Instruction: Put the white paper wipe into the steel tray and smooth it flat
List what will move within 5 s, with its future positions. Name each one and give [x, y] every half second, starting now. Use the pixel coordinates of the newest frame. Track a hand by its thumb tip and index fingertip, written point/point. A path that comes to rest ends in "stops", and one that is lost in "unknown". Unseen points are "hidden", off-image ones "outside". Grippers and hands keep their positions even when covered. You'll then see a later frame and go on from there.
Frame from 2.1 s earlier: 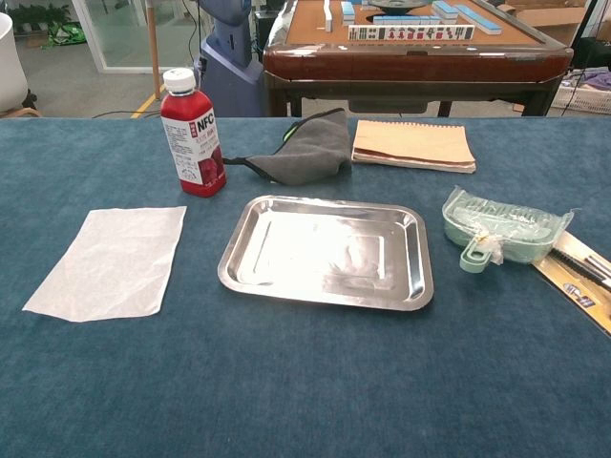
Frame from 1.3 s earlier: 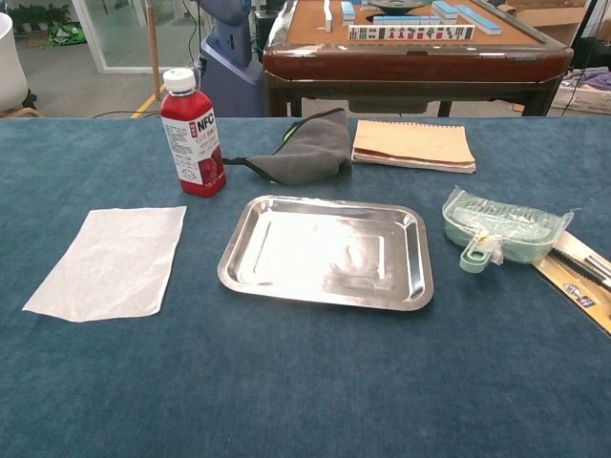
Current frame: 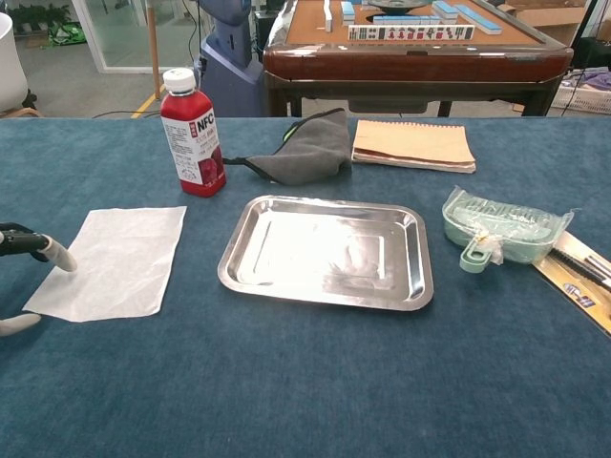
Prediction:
white paper wipe: [114, 264] [115, 263] [116, 262] [116, 262] [124, 252] [188, 197] [276, 135] [334, 243] [314, 256] [291, 247] [301, 256]
five-fingered robot hand: [39, 318]/[73, 268] [51, 307]/[65, 278] [55, 304]/[60, 286] [58, 302]/[50, 294] [66, 286]/[56, 282] [125, 219]/[116, 216] [210, 148]/[202, 144] [266, 229]/[259, 226] [244, 250]/[238, 246] [229, 247]/[223, 242] [237, 251]/[231, 248]

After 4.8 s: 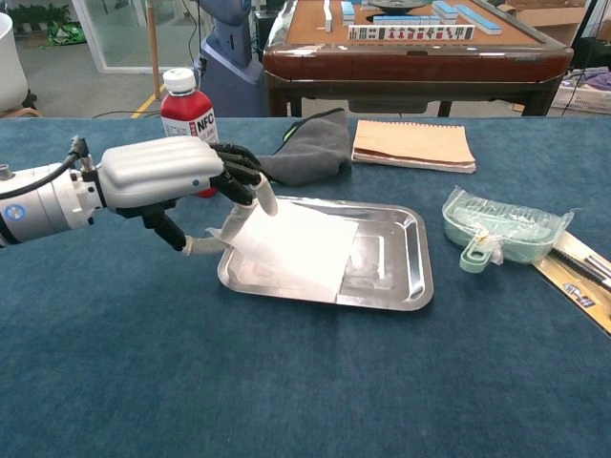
white paper wipe: [287, 246] [322, 272] [315, 267] [311, 263] [311, 263] [311, 263] [311, 263] [311, 263] [311, 253] [307, 237] [289, 224]
five-fingered robot hand: [228, 244]/[222, 240] [251, 261]/[244, 259] [235, 252]/[272, 215] [218, 242]/[284, 183] [221, 253]/[293, 214] [242, 306]/[319, 289] [260, 346]/[338, 335] [274, 356]/[349, 345] [264, 343]/[334, 330] [237, 318]/[301, 304] [200, 286]/[260, 272]

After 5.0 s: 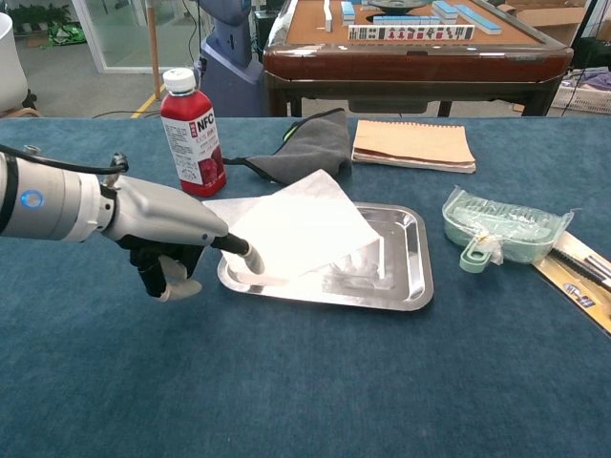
white paper wipe: [289, 224] [275, 217] [271, 222] [272, 223] [274, 225] [284, 235] [290, 240] [290, 240] [290, 240] [291, 242] [299, 250]
five-fingered robot hand: [200, 286]/[260, 272] [177, 257]/[226, 246] [200, 210]/[245, 202] [235, 226]/[278, 213] [257, 238]/[296, 223] [270, 257]/[308, 243] [280, 260]/[318, 246] [280, 232]/[317, 215] [283, 219]/[314, 199] [292, 229]/[321, 209] [303, 247]/[334, 228]

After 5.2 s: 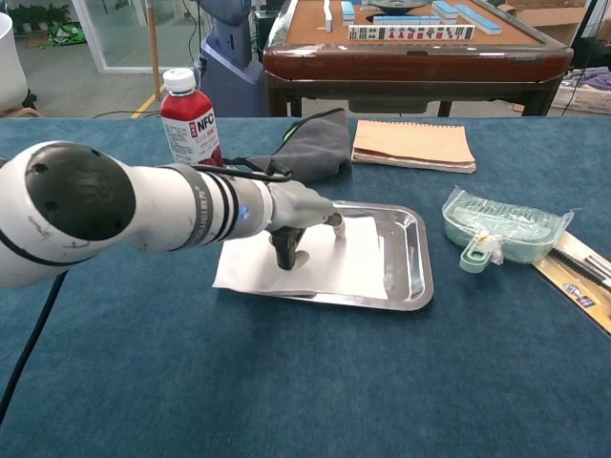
white paper wipe: [304, 255] [318, 256] [321, 253] [326, 258] [326, 258] [324, 256] [323, 254] stops
five-fingered robot hand: [308, 256]/[341, 237] [320, 260]/[354, 239] [323, 256]/[355, 234] [316, 249]/[351, 231] [266, 241]/[303, 225] [241, 245]/[277, 229] [238, 242]/[271, 226] [250, 232]/[285, 215] [228, 198]/[265, 176] [122, 159]/[165, 125] [51, 149]/[96, 109]

